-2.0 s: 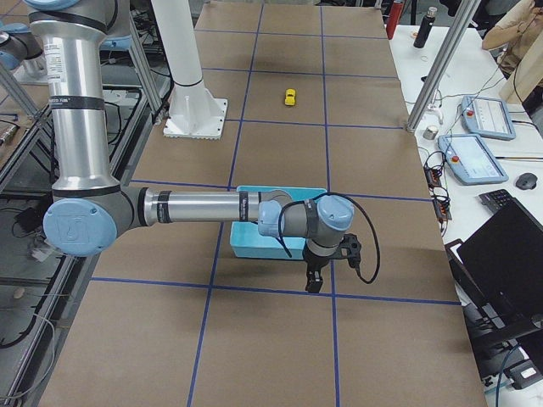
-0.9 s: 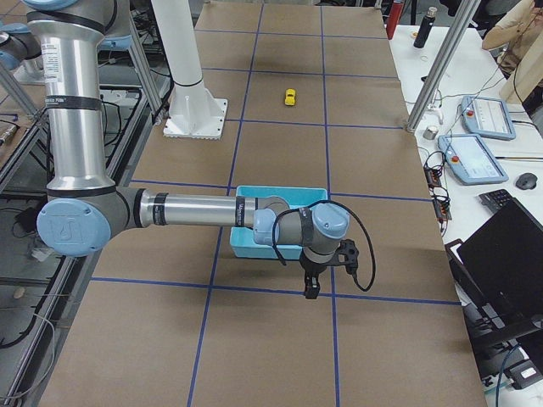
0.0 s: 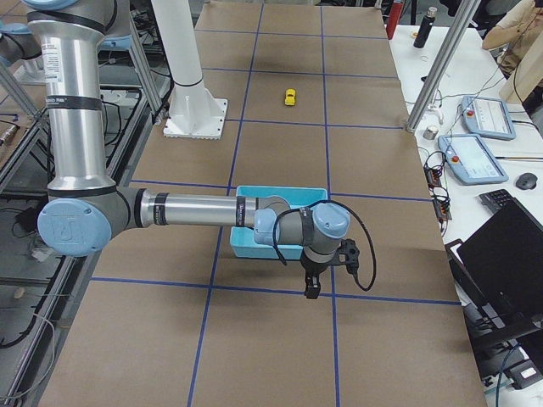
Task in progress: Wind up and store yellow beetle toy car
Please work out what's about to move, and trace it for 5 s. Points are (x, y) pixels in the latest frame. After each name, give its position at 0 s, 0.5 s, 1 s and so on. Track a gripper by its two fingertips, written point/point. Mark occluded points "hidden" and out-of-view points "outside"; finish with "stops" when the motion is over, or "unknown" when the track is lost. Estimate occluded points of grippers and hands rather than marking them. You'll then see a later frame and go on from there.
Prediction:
robot's left gripper: outside outside outside outside/(329, 4) (332, 33)/(323, 40) (317, 59)/(303, 65) (309, 74)/(292, 77) (303, 86)/(287, 88) (300, 93)/(284, 94) (301, 95)/(284, 97) (302, 98)/(285, 100)

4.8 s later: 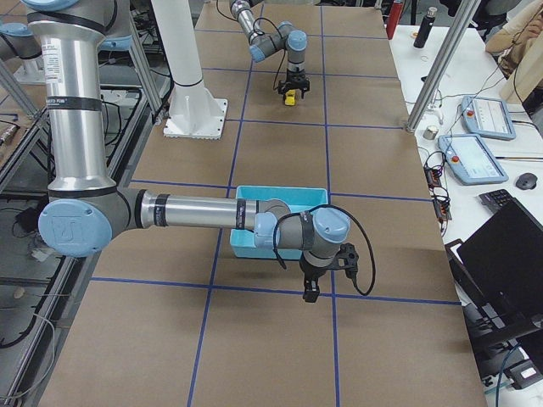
robot's left gripper: (302, 98)/(285, 99) (301, 99)/(286, 100) (299, 100)/(287, 101) (299, 100)/(287, 100) (298, 100)/(287, 101) (293, 100)/(291, 100) (292, 99)/(291, 99) (295, 99)/(293, 100) (297, 102)/(295, 102) stops

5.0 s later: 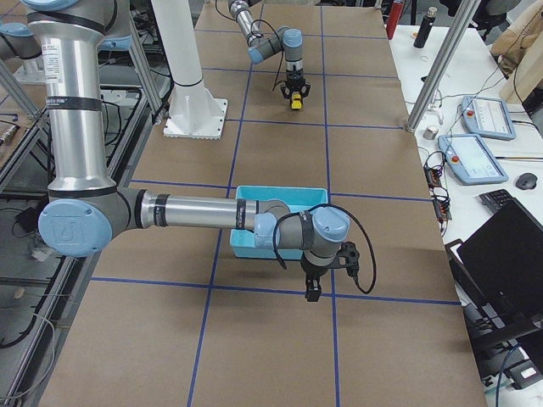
robot's right gripper: (306, 268)/(308, 297) (307, 268)/(309, 296) (308, 267)/(310, 296) (309, 266)/(312, 295) (310, 266)/(312, 294) (310, 266)/(312, 294) (310, 266)/(312, 294) (312, 265)/(314, 293) (312, 264)/(315, 292) (313, 263)/(316, 291) (317, 259)/(320, 287)

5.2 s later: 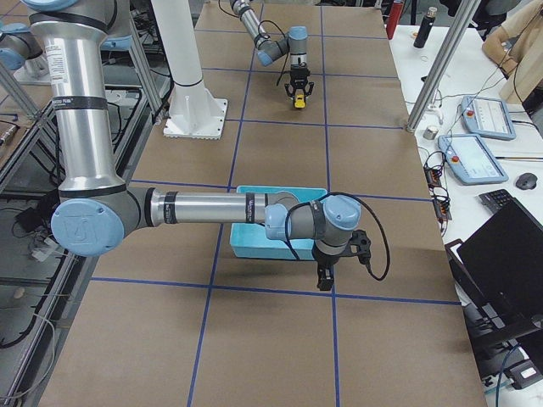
yellow beetle toy car: (300, 99) (299, 98) (298, 97) (298, 95) (298, 94) (298, 93) (298, 94) (297, 111) (297, 128) (297, 142) (297, 142)
robot's left gripper: (301, 105)/(299, 105) (300, 104)/(299, 104) (300, 102)/(298, 102) (299, 100)/(298, 101) (300, 99)/(298, 99) (299, 98)/(298, 98) (300, 96)/(297, 96) (307, 92)/(290, 91) (308, 90)/(291, 90) (308, 85)/(292, 85) (317, 69)/(302, 71)

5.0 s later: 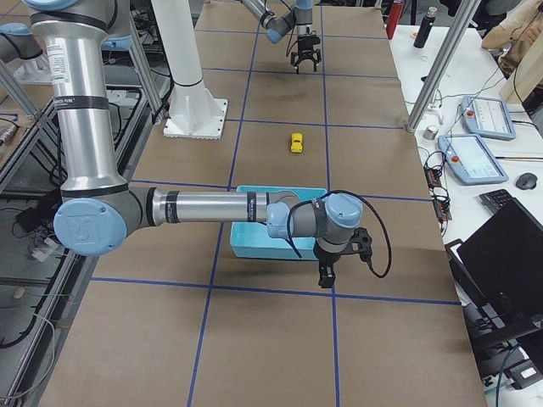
robot's left gripper: (317, 70)/(301, 72) (328, 43)/(316, 47) (324, 20)/(316, 25) (311, 5)/(307, 11) outside/(299, 6) outside/(298, 2) outside stops
robot's right gripper: (318, 256)/(322, 284) (318, 256)/(322, 284) (319, 253)/(324, 281) (323, 246)/(329, 272) (324, 230)/(334, 254) (320, 200)/(334, 221) (302, 168)/(318, 184) (294, 142)/(312, 154) (288, 127)/(306, 135) (291, 130)/(311, 134) (296, 135)/(315, 138)

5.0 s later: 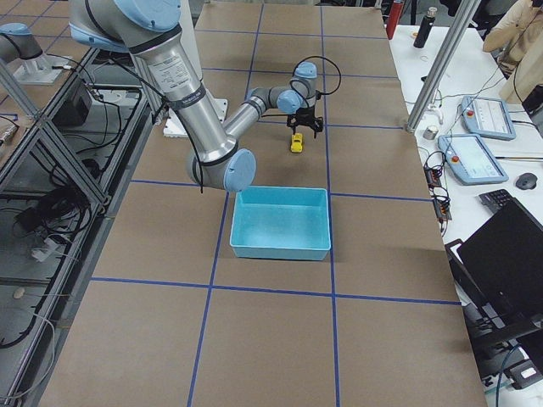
yellow beetle toy car: (297, 142) (297, 142) (297, 142) (297, 143) (294, 147) (291, 151) (287, 170) (283, 214) (282, 229) (282, 233) (282, 237)
robot's right gripper: (296, 134)/(315, 138) (293, 134)/(313, 137) (288, 136)/(307, 139) (287, 138)/(305, 141) (291, 135)/(301, 137) (288, 138)/(298, 139) (280, 175)/(292, 178) (276, 217)/(289, 219) (275, 228)/(287, 230) (273, 229)/(285, 232) (269, 227)/(288, 230)

